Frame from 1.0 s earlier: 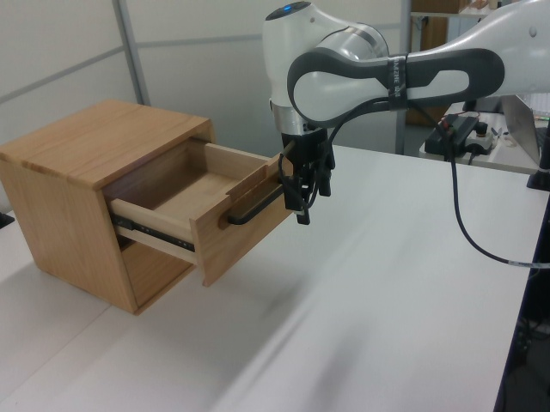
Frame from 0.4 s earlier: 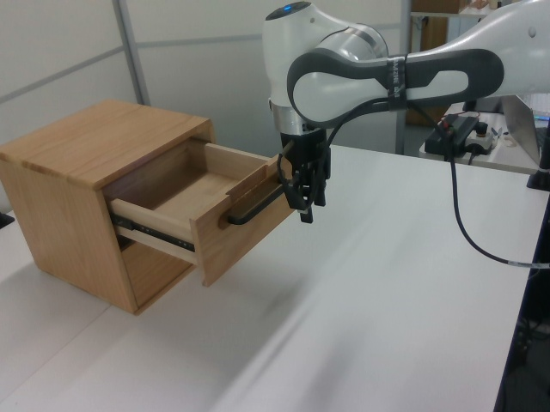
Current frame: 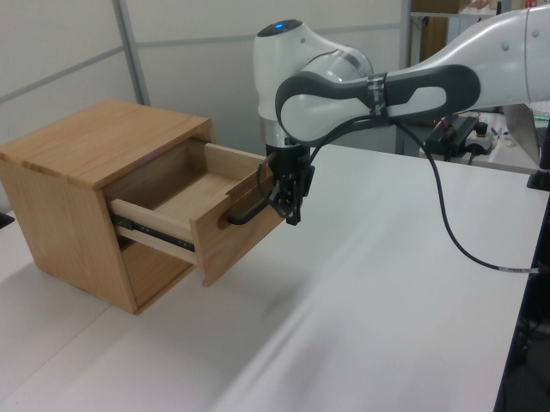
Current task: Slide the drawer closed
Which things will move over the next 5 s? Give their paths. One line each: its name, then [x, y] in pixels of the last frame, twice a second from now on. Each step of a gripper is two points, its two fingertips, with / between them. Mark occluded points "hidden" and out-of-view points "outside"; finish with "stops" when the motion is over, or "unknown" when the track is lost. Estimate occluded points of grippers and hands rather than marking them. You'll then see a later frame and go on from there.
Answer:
wooden drawer with black handle: [201, 206] [201, 206] [187, 200] [173, 194] [162, 188] [155, 184] stops
gripper: [296, 219]/[292, 223] [279, 229]/[279, 229] [255, 231]/[254, 231] [221, 228]/[221, 228] [199, 204]/[198, 204] [189, 188]/[189, 188] [187, 189]/[187, 189] [214, 204]/[214, 205] [263, 199]/[263, 199] [305, 190]/[299, 196] [324, 181]/[307, 199]

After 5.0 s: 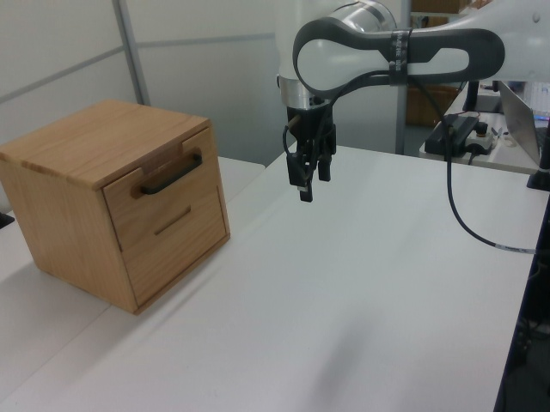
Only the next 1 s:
gripper: [324, 181]/[307, 199] [332, 169]/[312, 192] [333, 171]/[312, 193]

